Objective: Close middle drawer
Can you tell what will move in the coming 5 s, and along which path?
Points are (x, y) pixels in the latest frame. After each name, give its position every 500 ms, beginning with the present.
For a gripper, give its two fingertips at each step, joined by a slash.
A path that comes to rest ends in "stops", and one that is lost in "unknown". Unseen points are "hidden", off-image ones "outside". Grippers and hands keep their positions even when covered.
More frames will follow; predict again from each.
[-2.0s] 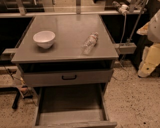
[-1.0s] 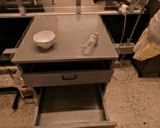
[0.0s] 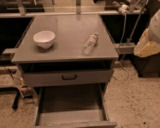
robot gripper: (134, 52)/(135, 54) outside outside outside (152, 118)/(152, 122) outside outside outside outside outside outside

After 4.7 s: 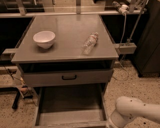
gray drawer with black handle: (72, 108) (72, 108) (72, 108) (72, 106) (72, 104) (71, 102) (71, 101) (71, 99) (71, 97) (71, 96) (71, 94)
robot gripper: outside outside outside (96, 126)/(98, 127) (96, 123)/(98, 126) (94, 120)/(96, 123) (92, 117)/(94, 120) (92, 113)/(94, 115) (94, 107)/(95, 110) (95, 101)/(96, 104) (96, 98)/(97, 101)

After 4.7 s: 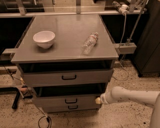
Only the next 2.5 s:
robot gripper: (96, 100)/(96, 103) (96, 97)/(97, 100) (97, 95)/(98, 98) (99, 95)/(99, 97) (102, 98)/(103, 101) (105, 100)/(106, 104)

